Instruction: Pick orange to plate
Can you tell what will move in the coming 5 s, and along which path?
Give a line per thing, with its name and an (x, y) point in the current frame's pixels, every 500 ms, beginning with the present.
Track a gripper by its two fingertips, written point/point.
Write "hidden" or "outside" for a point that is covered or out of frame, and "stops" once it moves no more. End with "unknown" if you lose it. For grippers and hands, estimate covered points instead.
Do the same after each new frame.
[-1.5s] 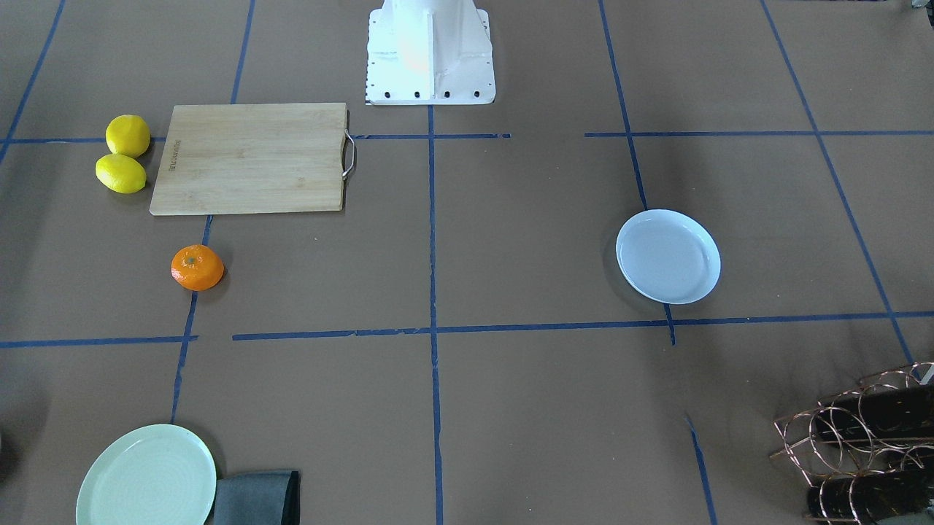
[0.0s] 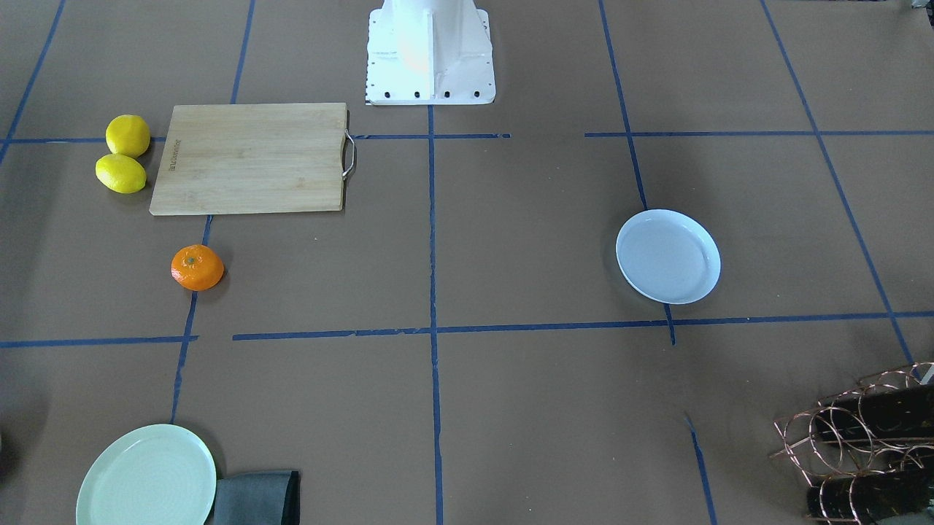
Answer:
pale blue plate: (668, 257) (668, 257) (668, 257) (668, 257) (668, 257) (668, 257) (668, 257) (668, 257) (661, 255) (650, 254) (618, 253)
robot's left gripper: outside outside outside/(893, 233) (829, 246)/(783, 244) (753, 251)/(712, 253) (730, 255)/(694, 257) (726, 256)/(693, 258) (720, 256)/(693, 258) (707, 256)/(705, 256) (699, 246)/(698, 246) (664, 257)/(662, 257)

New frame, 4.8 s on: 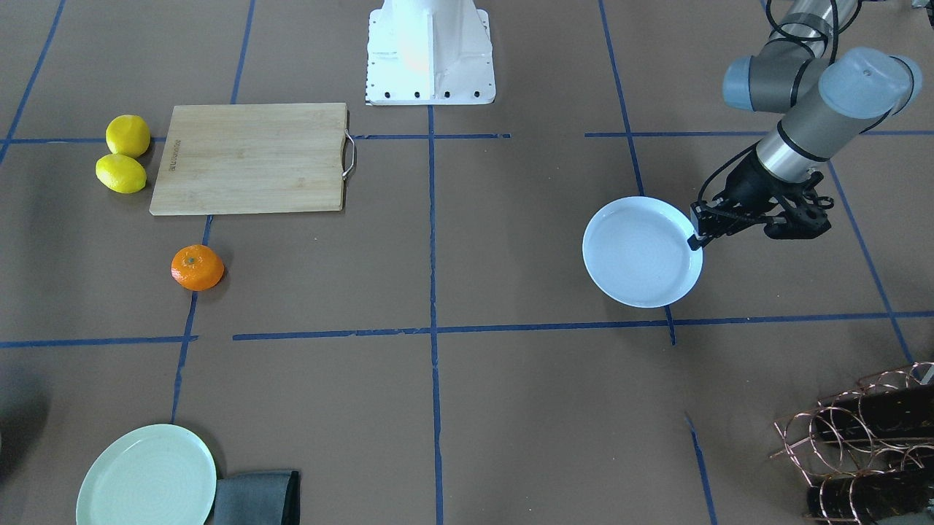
pale blue plate: (642, 252) (569, 255) (496, 257) (428, 260) stops
orange: (197, 267) (197, 267) (197, 267) (197, 267) (197, 267) (197, 267) (198, 267) (202, 269) (205, 270) (226, 271) (306, 268)
robot's left gripper: (689, 249)/(688, 249) (579, 258)/(578, 258) (488, 246)/(487, 247) (481, 244)/(472, 246) (527, 249)/(487, 257) (572, 252)/(525, 257) (586, 249)/(540, 255) (589, 248)/(543, 254) (603, 254)/(556, 258) (650, 267)/(598, 268) (760, 274)/(697, 269)
robot's right gripper: outside (1, 258)/outside (82, 262)/(21, 265) (132, 264)/(73, 266) (176, 262)/(118, 264) (213, 255)/(158, 258) (223, 258)/(169, 261) (223, 263)/(169, 266) (224, 267)/(182, 270) (254, 265)/(210, 270) (327, 263)/(284, 268)

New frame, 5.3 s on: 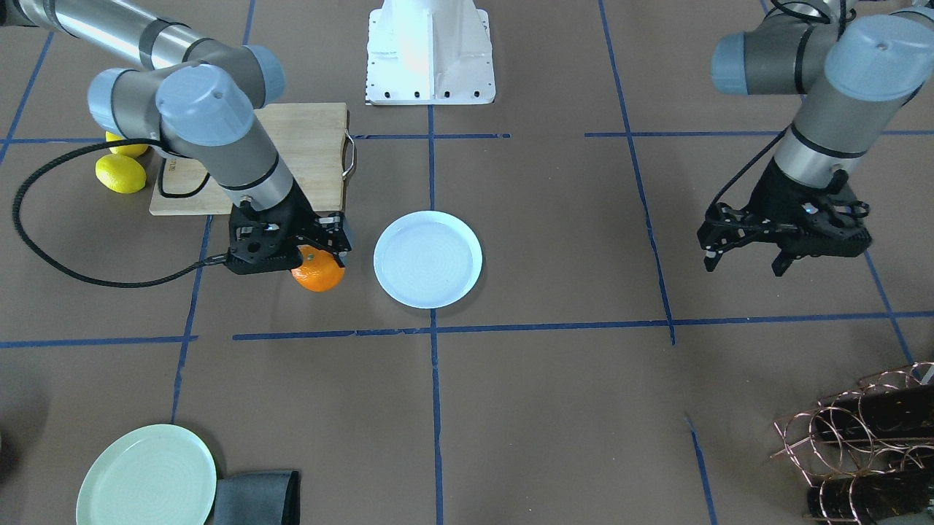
orange: (318, 268) (358, 265) (399, 262) (436, 260) stops
robot's left gripper: (814, 273)/(748, 265) (908, 265)/(836, 254) outside/(901, 230) outside/(928, 204) outside outside outside outside stops
robot's right gripper: (373, 262)/(330, 266) (426, 255)/(386, 259) (451, 256)/(412, 259) (463, 253)/(412, 258) (405, 251)/(346, 256) (224, 249)/(155, 261) (49, 244)/outside outside outside outside outside

